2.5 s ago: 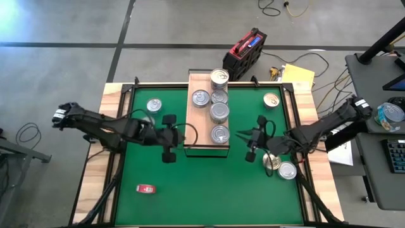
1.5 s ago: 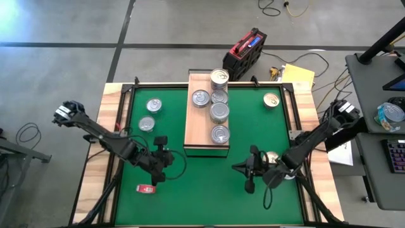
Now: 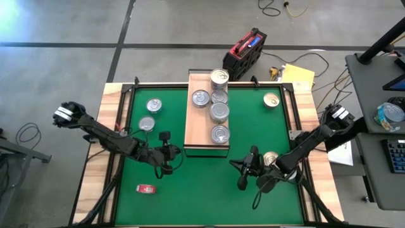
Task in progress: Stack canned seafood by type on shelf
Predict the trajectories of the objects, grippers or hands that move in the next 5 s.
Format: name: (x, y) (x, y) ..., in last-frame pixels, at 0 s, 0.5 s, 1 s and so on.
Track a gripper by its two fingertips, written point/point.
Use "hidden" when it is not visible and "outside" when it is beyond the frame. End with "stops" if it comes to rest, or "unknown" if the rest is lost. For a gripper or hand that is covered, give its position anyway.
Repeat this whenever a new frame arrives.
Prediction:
robot's left gripper: (182, 151)/(182, 151) (183, 151)/(183, 151) (184, 151)/(184, 151) (185, 151)/(185, 151) (186, 152)/(186, 152) (182, 151)/(182, 151) (179, 151)/(179, 151) (177, 135)/(177, 135) (183, 128)/(183, 128) (189, 125)/(189, 125) (192, 123)/(192, 123)

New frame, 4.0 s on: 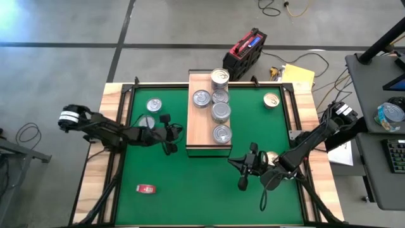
robot's left gripper: (183, 128)/(183, 128) (189, 125)/(189, 125) (192, 123)/(192, 123) (193, 121)/(193, 121) (194, 121)/(194, 121) (196, 122)/(196, 122) (197, 121)/(197, 121) (197, 120)/(197, 120) (196, 118)/(196, 118) (191, 115)/(191, 115) (192, 121)/(192, 121)

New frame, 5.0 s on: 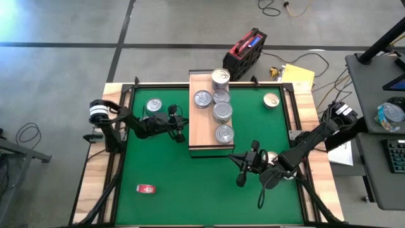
blue-labelled silver can: hidden hidden (192, 122) (192, 122) (192, 121) (187, 114) (184, 110) (183, 110) (184, 114) stops
robot's left gripper: (192, 121)/(192, 121) (192, 119)/(192, 119) (187, 115)/(187, 115) (186, 119)/(186, 119) (190, 121)/(190, 121) (182, 117)/(182, 117) (178, 115)/(178, 115) (181, 110)/(181, 110) (181, 110)/(181, 110) (179, 116)/(179, 116) (179, 121)/(179, 121)

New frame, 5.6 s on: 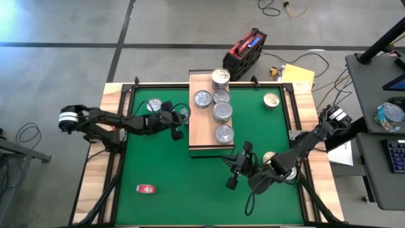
blue-labelled silver can: (185, 117) (184, 112) (185, 108) (190, 107) (192, 106) (194, 105) hidden hidden hidden (181, 93) (176, 92)
robot's left gripper: (185, 116)/(185, 116) (175, 117)/(175, 117) (175, 115)/(175, 115) (180, 108)/(180, 109) (183, 104)/(186, 112) (183, 99)/(188, 109) (188, 99)/(192, 110) (188, 101)/(191, 107) (185, 99)/(187, 103) (174, 91)/(177, 95) (169, 91)/(172, 95)

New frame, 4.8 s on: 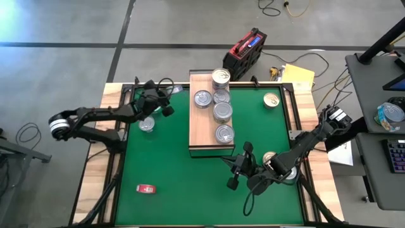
blue-labelled silver can: (175, 89) (177, 96) (179, 100) (185, 107) (190, 115) (193, 121) (196, 122) (199, 124) (201, 124) (201, 122) (204, 110)
robot's left gripper: (168, 89)/(171, 93) (170, 91)/(172, 95) (171, 98)/(173, 102) (180, 104)/(183, 108) (186, 108)/(188, 113) (189, 116)/(190, 122) (189, 117)/(190, 121) (195, 118)/(196, 123) (197, 118)/(198, 123) (196, 117)/(198, 123) (188, 105)/(192, 114)
robot's right gripper: (221, 157)/(221, 157) (221, 157)/(221, 157) (220, 156)/(220, 156) (218, 133)/(218, 133) (211, 132)/(211, 131) (207, 135)/(207, 134) (208, 133)/(208, 129) (206, 138)/(206, 126) (206, 135)/(206, 127) (205, 133)/(205, 128) (207, 123)/(208, 119)

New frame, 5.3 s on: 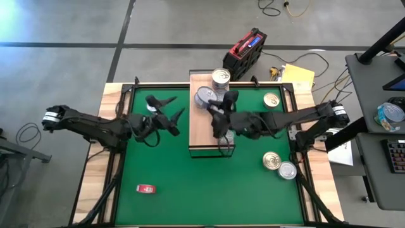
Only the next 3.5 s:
blue-labelled silver can: (206, 98) (202, 78) (203, 83) stops
robot's left gripper: (178, 98)/(184, 108) (164, 93)/(172, 103) (163, 94)/(170, 104) (163, 95)/(171, 105) (165, 96)/(172, 106) (179, 101)/(182, 112) (184, 88)/(186, 95) (189, 77)/(190, 80)
robot's right gripper: (207, 108)/(209, 102) (202, 104)/(202, 104) (203, 102)/(203, 102) (203, 101)/(203, 101) (202, 103)/(202, 103) (222, 81)/(222, 81) (233, 78)/(234, 78) (235, 84)/(235, 84)

